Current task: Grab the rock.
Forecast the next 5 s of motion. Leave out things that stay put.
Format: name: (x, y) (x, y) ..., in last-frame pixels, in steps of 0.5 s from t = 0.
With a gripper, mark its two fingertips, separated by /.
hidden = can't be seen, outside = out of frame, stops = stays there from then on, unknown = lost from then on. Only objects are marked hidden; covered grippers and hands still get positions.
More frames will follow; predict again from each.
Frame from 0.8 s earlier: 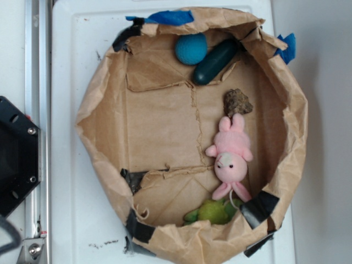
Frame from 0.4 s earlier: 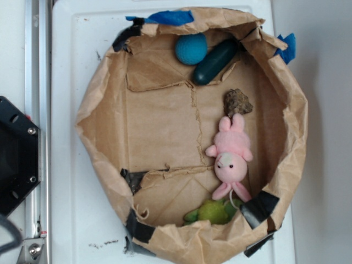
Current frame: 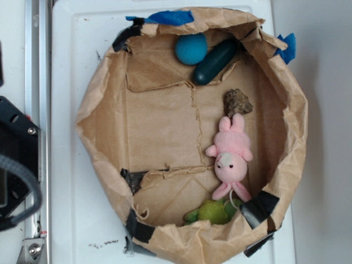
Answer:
robot's right gripper: outside (0, 87)/(0, 180) (85, 100)/(99, 184) (132, 121)/(166, 184) (162, 95)/(198, 141) (183, 89)/(226, 123) (196, 99)/(242, 131) (196, 99)/(242, 131) (206, 101)/(253, 129) (214, 104)/(258, 133) (212, 107)/(254, 135)

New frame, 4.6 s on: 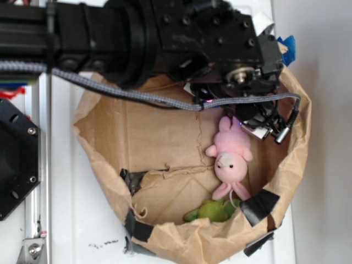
robot's right gripper: (213, 104)/(256, 133) (214, 109)/(255, 137) (207, 116)/(247, 144) (203, 116)/(242, 144) (200, 119)/(239, 147) (203, 118)/(244, 146) (217, 114)/(259, 143) (223, 106)/(263, 135) (222, 103)/(258, 133) (226, 104)/(255, 130) (223, 106)/(252, 132)

